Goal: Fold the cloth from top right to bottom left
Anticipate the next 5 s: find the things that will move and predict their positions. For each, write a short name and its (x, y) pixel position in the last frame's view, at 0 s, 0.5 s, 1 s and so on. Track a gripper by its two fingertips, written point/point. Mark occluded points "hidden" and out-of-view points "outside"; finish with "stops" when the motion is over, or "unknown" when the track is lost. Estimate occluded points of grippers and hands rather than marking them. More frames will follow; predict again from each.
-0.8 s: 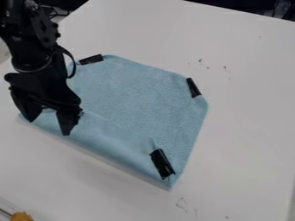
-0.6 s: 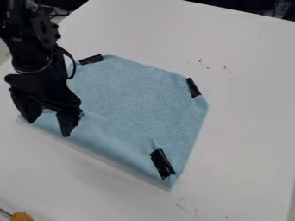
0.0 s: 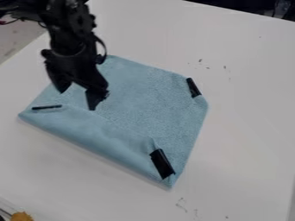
light blue cloth with black tape: (121, 114) (121, 114) (121, 114) (122, 113) (124, 111) (126, 110) (128, 108) (128, 108) (130, 108) (135, 106) (128, 101)
black robot gripper: (61, 93)/(92, 110) (131, 74)/(156, 91) (150, 77)/(176, 92) (166, 79)/(193, 91) (171, 73)/(198, 86) (177, 67)/(203, 80) (182, 61)/(208, 74) (187, 71)/(213, 82) (180, 83)/(202, 90) (183, 79)/(194, 84) (153, 55)/(162, 58)

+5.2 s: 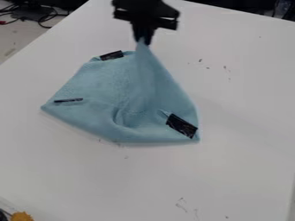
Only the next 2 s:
light blue cloth with black tape: (124, 99) (107, 102) (94, 107) (96, 108) (96, 109)
black robot gripper: (138, 43)/(147, 45) (80, 81)/(90, 78) (56, 101)/(69, 96) (58, 73)/(85, 76) (66, 46)/(95, 57)

